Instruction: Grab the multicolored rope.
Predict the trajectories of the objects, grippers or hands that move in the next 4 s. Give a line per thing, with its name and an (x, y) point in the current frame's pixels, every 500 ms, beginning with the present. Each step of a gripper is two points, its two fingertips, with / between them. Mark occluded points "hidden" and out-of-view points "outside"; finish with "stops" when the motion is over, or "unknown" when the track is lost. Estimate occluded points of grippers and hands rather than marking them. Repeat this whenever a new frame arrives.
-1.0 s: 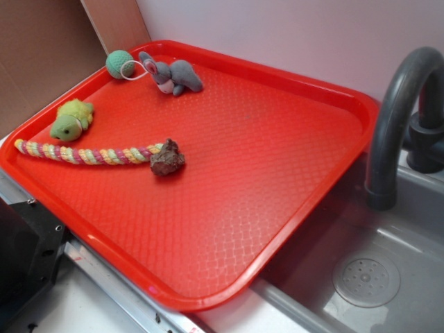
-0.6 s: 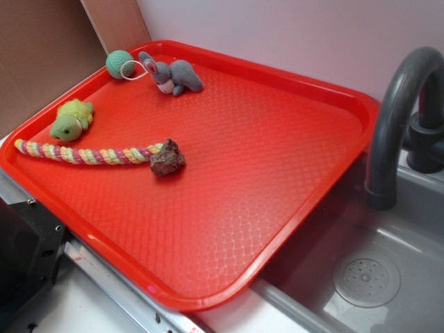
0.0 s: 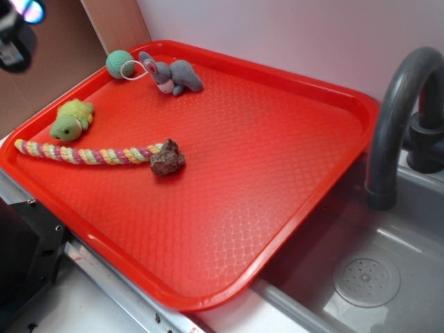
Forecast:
multicolored rope: (94, 155) (94, 155) (94, 155) (94, 155) (94, 155) (95, 154) (98, 148) (100, 119) (97, 64)
robot's right gripper: (43, 19)/(36, 53) (81, 62)/(62, 106) (100, 97)/(84, 137) (110, 136)/(98, 173) (117, 152)/(106, 187) (119, 155)/(111, 183) (118, 159)/(114, 175) (120, 110)/(119, 126) (88, 4)/(101, 13)

